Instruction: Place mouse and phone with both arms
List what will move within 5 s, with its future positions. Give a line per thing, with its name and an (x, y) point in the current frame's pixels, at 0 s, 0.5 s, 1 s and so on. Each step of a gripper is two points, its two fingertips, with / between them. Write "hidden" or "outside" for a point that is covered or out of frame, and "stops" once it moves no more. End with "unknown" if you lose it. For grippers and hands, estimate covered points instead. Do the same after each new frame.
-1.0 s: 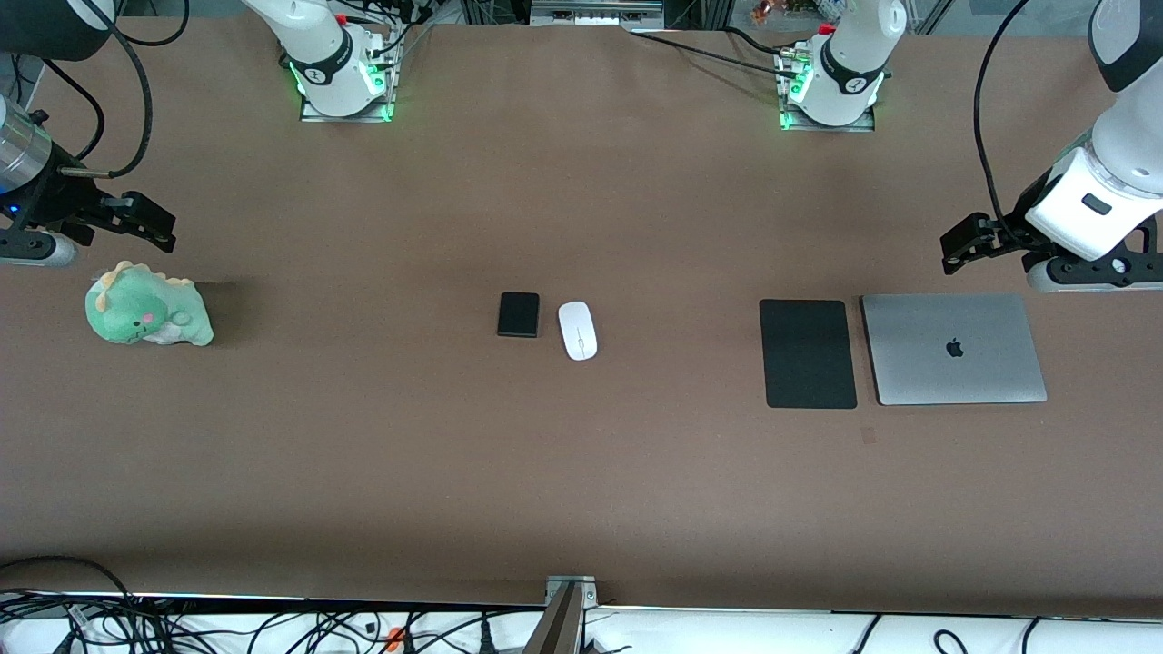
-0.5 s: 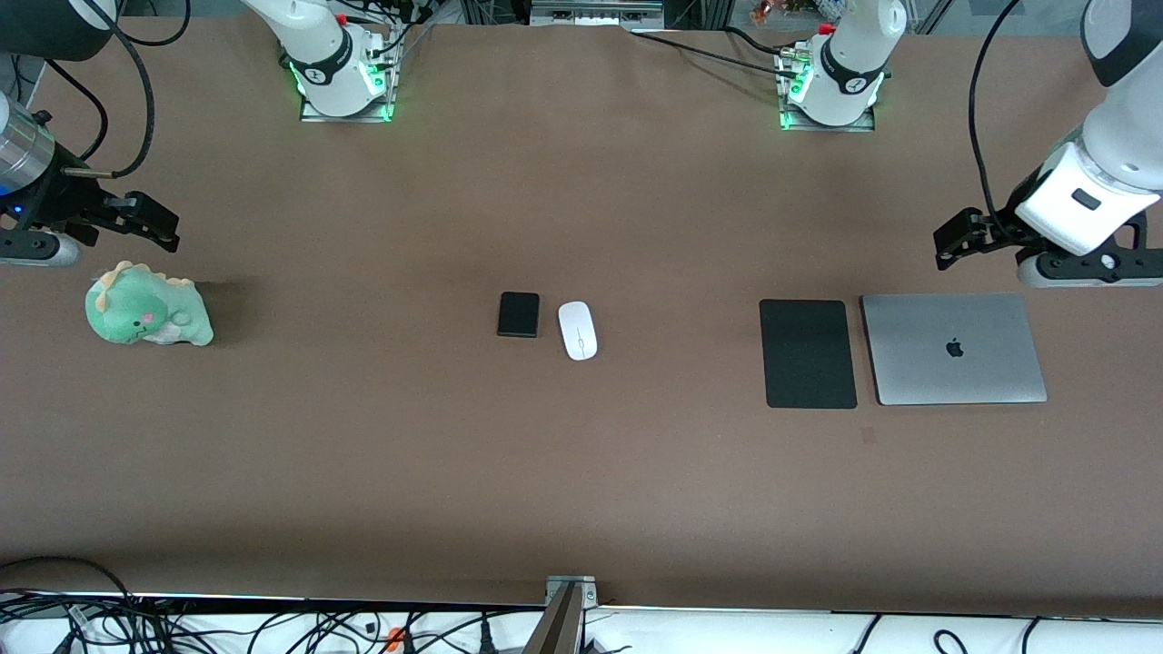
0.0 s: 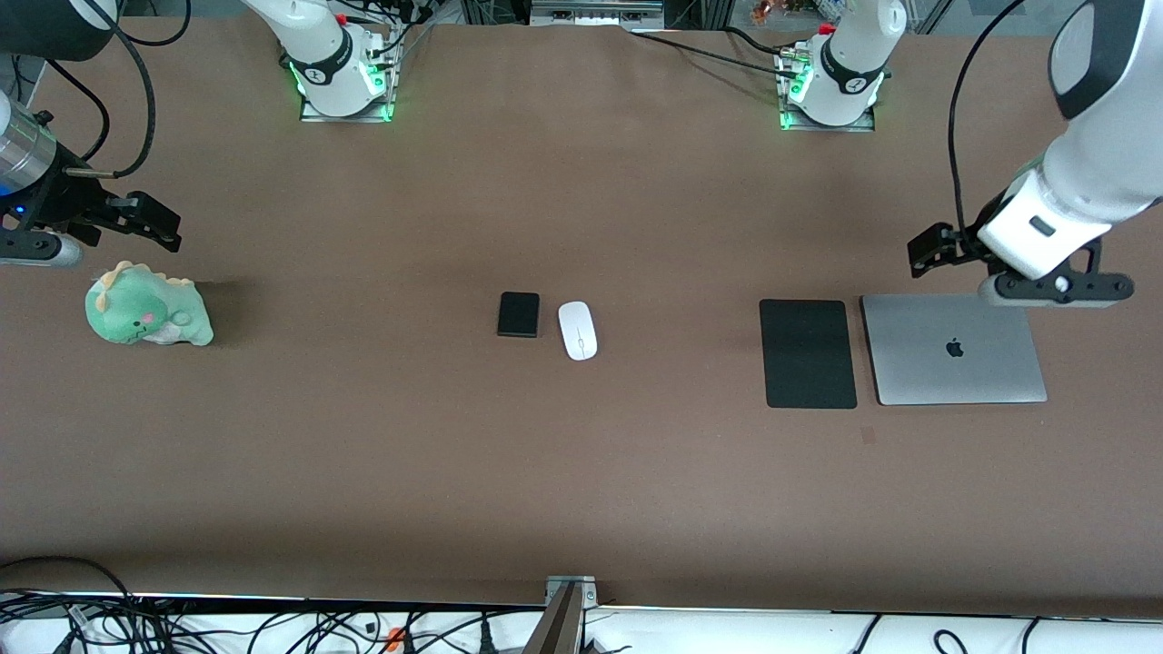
white computer mouse: (578, 331) (578, 331) (578, 331) (578, 331) (578, 331) (578, 331) (578, 331) (579, 332) (600, 351) (690, 352) (779, 352)
robot's left gripper: (916, 270)/(987, 271) (888, 277)/(954, 278) (762, 276)/(823, 271) (639, 295)/(692, 286) (570, 309)/(616, 296) (551, 313)/(594, 299) (547, 326)/(590, 311) (555, 328)/(584, 318) (573, 345)/(603, 336) (660, 358)/(693, 354) (763, 336)/(796, 337)
robot's right gripper: (101, 240)/(174, 246) (105, 241)/(178, 246) (107, 241)/(180, 245) (108, 241)/(180, 245) (121, 241)/(192, 244) (171, 247)/(237, 251) (245, 276)/(302, 280) (278, 289)/(332, 296) (322, 302)/(373, 313) (394, 313)/(444, 323) (463, 316)/(510, 321)

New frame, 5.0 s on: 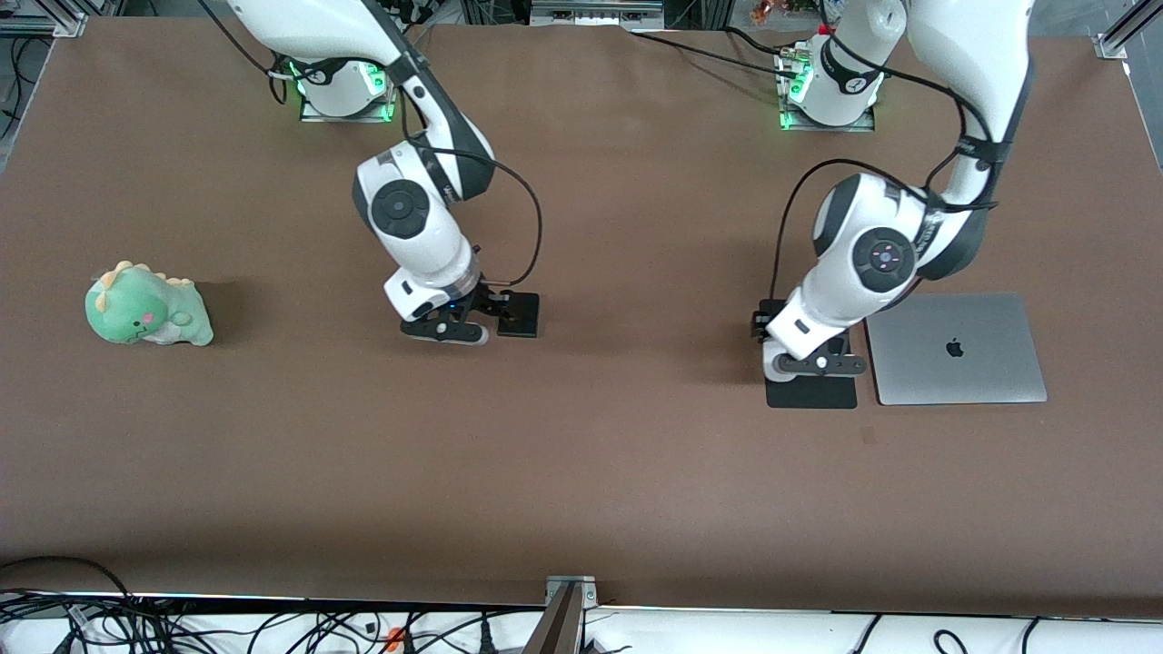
white computer mouse: (778, 352) (815, 345) stops
small black phone: (518, 314) (518, 314) (518, 314) (493, 321) (431, 337) (369, 353) (319, 344) (269, 333) stops
robot's left gripper: (762, 336)/(795, 338) (803, 332)/(834, 334) (801, 335)/(834, 336) (811, 350)/(859, 351) (865, 322)/(923, 323) (923, 246)/(991, 247) (970, 245)/(1044, 244) (952, 262)/(1027, 262) stops
robot's right gripper: (461, 316)/(509, 321) (490, 317)/(535, 321) (495, 315)/(540, 320) (499, 318)/(537, 321) (448, 341)/(488, 342) (349, 357)/(390, 355) (261, 334)/(302, 332) (245, 334)/(284, 334) (251, 344)/(294, 342) (238, 342)/(286, 338) (194, 316)/(248, 312)

